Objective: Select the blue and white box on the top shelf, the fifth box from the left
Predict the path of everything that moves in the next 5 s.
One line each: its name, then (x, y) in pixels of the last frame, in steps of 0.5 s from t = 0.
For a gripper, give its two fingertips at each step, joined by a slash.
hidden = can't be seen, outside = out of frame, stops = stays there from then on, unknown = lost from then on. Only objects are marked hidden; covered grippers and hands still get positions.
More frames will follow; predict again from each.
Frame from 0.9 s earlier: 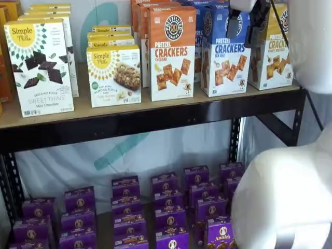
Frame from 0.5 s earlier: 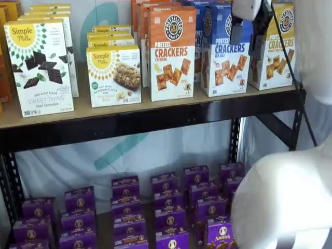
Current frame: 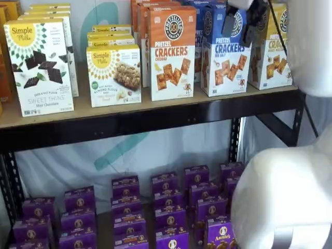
robot gripper: (226, 35)/(246, 45) (222, 17)/(238, 31) (220, 5)/(231, 19) (218, 2)/(227, 13) (220, 5)/(228, 17) (222, 9)/(229, 21) (224, 12)/(231, 25) (225, 17)/(232, 30) (224, 21)/(231, 34) (224, 22)/(230, 36) (224, 24)/(230, 36)

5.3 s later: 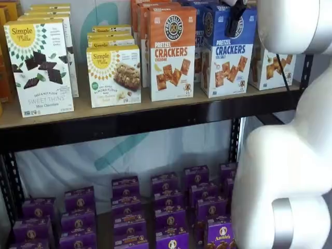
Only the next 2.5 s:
blue and white pretzel crackers box: (227, 51) (228, 52) (231, 51) (233, 51) (237, 54) (243, 60)
robot gripper: (225, 25)/(230, 37) (226, 26)/(231, 37) (228, 24)/(234, 36) (231, 23)/(237, 34) (235, 24)/(242, 36) (242, 29)/(248, 42)

